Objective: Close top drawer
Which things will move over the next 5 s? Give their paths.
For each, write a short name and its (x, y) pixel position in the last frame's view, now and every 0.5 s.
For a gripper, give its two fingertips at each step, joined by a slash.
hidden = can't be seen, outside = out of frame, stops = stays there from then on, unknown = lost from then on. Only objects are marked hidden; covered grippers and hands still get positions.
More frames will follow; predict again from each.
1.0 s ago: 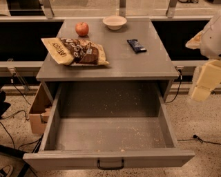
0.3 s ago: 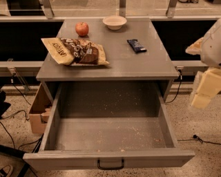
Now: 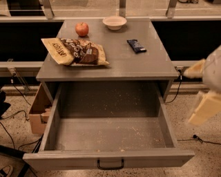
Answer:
gray drawer with black handle: (109, 126) (109, 126) (109, 126) (109, 126) (109, 126) (109, 125) (109, 124) (109, 114) (109, 105) (109, 102) (109, 99)
white gripper with yellow fingers: (184, 74)/(190, 123) (180, 123)/(179, 141) (180, 151)/(179, 157) (177, 164)/(177, 169) (168, 169)/(167, 174) (160, 172)/(159, 176) (152, 171)/(151, 175) (144, 158)/(143, 162) (137, 145)/(136, 148) (137, 142)/(136, 145) (137, 139)/(137, 143)

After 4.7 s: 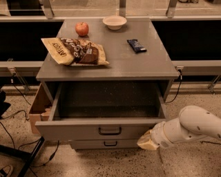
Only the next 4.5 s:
gray drawer with black handle: (109, 101) (109, 98) (109, 94) (109, 89) (109, 83) (109, 81) stops
white gripper with yellow fingers: (138, 141)/(137, 144) (137, 139)/(136, 142) (136, 132)/(135, 135) (135, 124)/(134, 127) (136, 119)/(135, 122) (135, 113)/(134, 116) (136, 111)/(135, 114) (137, 114)/(136, 117) (142, 126)/(142, 129) (147, 137)/(148, 141)

